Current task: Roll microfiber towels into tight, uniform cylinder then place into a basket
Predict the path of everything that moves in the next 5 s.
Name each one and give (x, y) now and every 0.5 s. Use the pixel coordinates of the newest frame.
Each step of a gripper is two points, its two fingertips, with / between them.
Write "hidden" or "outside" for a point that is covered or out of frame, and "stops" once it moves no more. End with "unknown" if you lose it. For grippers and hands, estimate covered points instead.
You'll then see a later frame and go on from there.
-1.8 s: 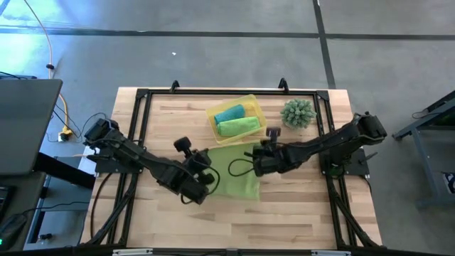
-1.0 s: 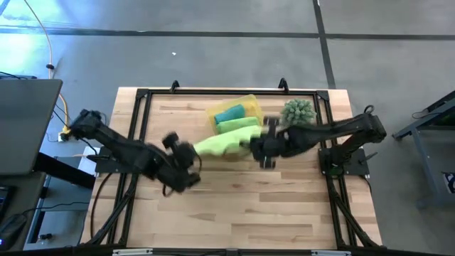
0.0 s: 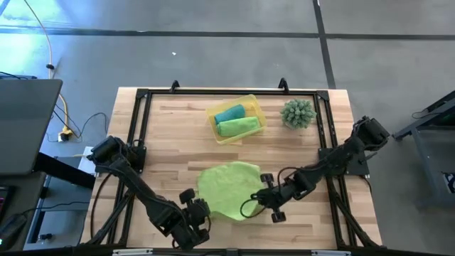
light green microfiber towel: (230, 190) (230, 187) (230, 184) (232, 181) (233, 179) (233, 179) (233, 179) (233, 178) (234, 176) (237, 174) (244, 176)
robot's left gripper: (209, 213)/(209, 213) (206, 191)/(206, 191) (205, 181)/(205, 181) (203, 175)/(203, 175) (202, 175)/(202, 175) (202, 175)/(202, 175) (203, 174)/(203, 174) (199, 172)/(201, 176) (212, 181)/(215, 186) (213, 187)/(212, 193) (225, 195)/(225, 200)
robot's right gripper: (259, 204)/(259, 204) (252, 180)/(252, 180) (250, 168)/(250, 168) (249, 162)/(249, 162) (248, 160)/(248, 160) (250, 155)/(249, 149) (249, 170)/(250, 164) (253, 181)/(253, 174) (254, 167)/(253, 161) (255, 168)/(256, 162) (259, 173)/(261, 167)

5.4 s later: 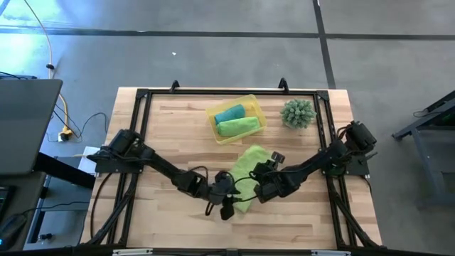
robot's left gripper: (241, 194)/(242, 200) (224, 185)/(224, 191) (227, 195)/(228, 201) (235, 204)/(235, 210) (238, 195)/(238, 201) (236, 200)/(234, 205) (238, 199)/(235, 206) (238, 199)/(236, 206) (237, 200)/(236, 206) (237, 206)/(237, 207) (238, 208)/(238, 208)
robot's right gripper: (257, 170)/(260, 164) (249, 175)/(252, 170) (251, 174)/(253, 168) (260, 167)/(262, 161) (277, 180)/(278, 173) (273, 200)/(271, 194) (272, 205)/(268, 196) (269, 206)/(264, 198) (268, 205)/(267, 203) (268, 204)/(268, 204) (264, 200)/(264, 200)

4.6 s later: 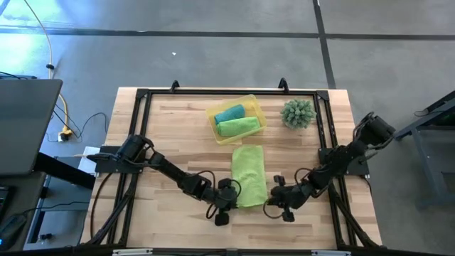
robot's left gripper: (237, 208)/(237, 208) (239, 206)/(239, 206) (237, 195)/(238, 195) (237, 192)/(237, 192) (237, 193)/(237, 193) (237, 193)/(237, 193) (236, 191)/(237, 194) (243, 198)/(243, 205) (238, 193)/(239, 199) stops
robot's right gripper: (267, 204)/(267, 204) (263, 198)/(263, 198) (264, 189)/(264, 189) (265, 189)/(265, 187) (267, 201)/(265, 195) (263, 194)/(263, 188) (265, 192)/(264, 186) (265, 192)/(265, 186) (265, 192)/(265, 187) (265, 197)/(264, 190) (263, 199)/(261, 190)

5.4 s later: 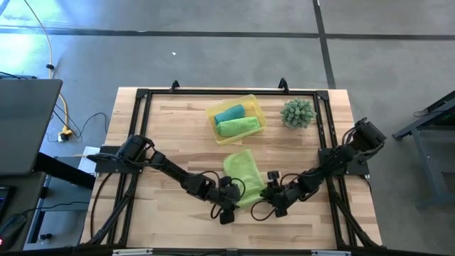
light green microfiber towel: (245, 178) (246, 181) (246, 181) (243, 173) (241, 173) (240, 173) (237, 175) (233, 182) (230, 186) (231, 188) (234, 191)
robot's left gripper: (238, 202)/(238, 208) (239, 203)/(239, 209) (238, 205)/(238, 212) (237, 202)/(237, 209) (237, 192)/(237, 199) (236, 186)/(237, 193) (237, 207)/(237, 207) (231, 213)/(231, 213) (231, 213)/(231, 213) (230, 213)/(230, 213) (227, 213)/(227, 216)
robot's right gripper: (265, 196)/(263, 190) (264, 195)/(264, 194) (262, 199)/(262, 199) (260, 186)/(260, 186) (260, 185)/(260, 185) (259, 185)/(259, 185) (260, 190)/(260, 187) (261, 197)/(257, 192) (257, 200)/(252, 192) (254, 198)/(253, 197) (253, 204)/(253, 204)

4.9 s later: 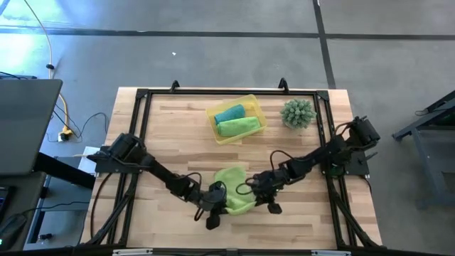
robot's left gripper: (229, 211)/(229, 213) (226, 213)/(225, 219) (226, 211)/(225, 217) (223, 212)/(223, 218) (223, 211)/(224, 217) (223, 211)/(224, 217) (224, 212)/(224, 218) (224, 214)/(223, 221) (226, 208)/(226, 215) (222, 197)/(222, 206) (219, 195)/(219, 202)
robot's right gripper: (254, 205)/(254, 205) (253, 203)/(253, 203) (251, 203)/(251, 203) (253, 202)/(252, 198) (252, 206)/(248, 200) (248, 205)/(244, 198) (248, 200)/(246, 195) (247, 197)/(247, 197) stops

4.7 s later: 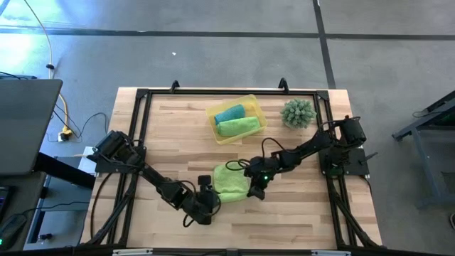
light green microfiber towel: (232, 182) (231, 182) (228, 191) (227, 192) (227, 193) (226, 194) (226, 195) (224, 194) (222, 193) stops
robot's left gripper: (220, 195)/(220, 203) (218, 198)/(219, 201) (217, 211)/(217, 211) (216, 212)/(216, 212) (215, 212)/(215, 212) (212, 216)/(212, 216) (212, 215)/(212, 215) (213, 214)/(213, 214) (213, 215)/(214, 215) (213, 214)/(213, 216) (210, 201)/(210, 204)
robot's right gripper: (248, 196)/(248, 196) (246, 195)/(246, 195) (251, 202)/(248, 197) (248, 200)/(244, 194) (250, 198)/(246, 192) (246, 198)/(244, 190) (248, 213)/(245, 206) (244, 210)/(241, 203) (241, 201)/(238, 194) (242, 199)/(240, 195) (241, 197)/(241, 197)

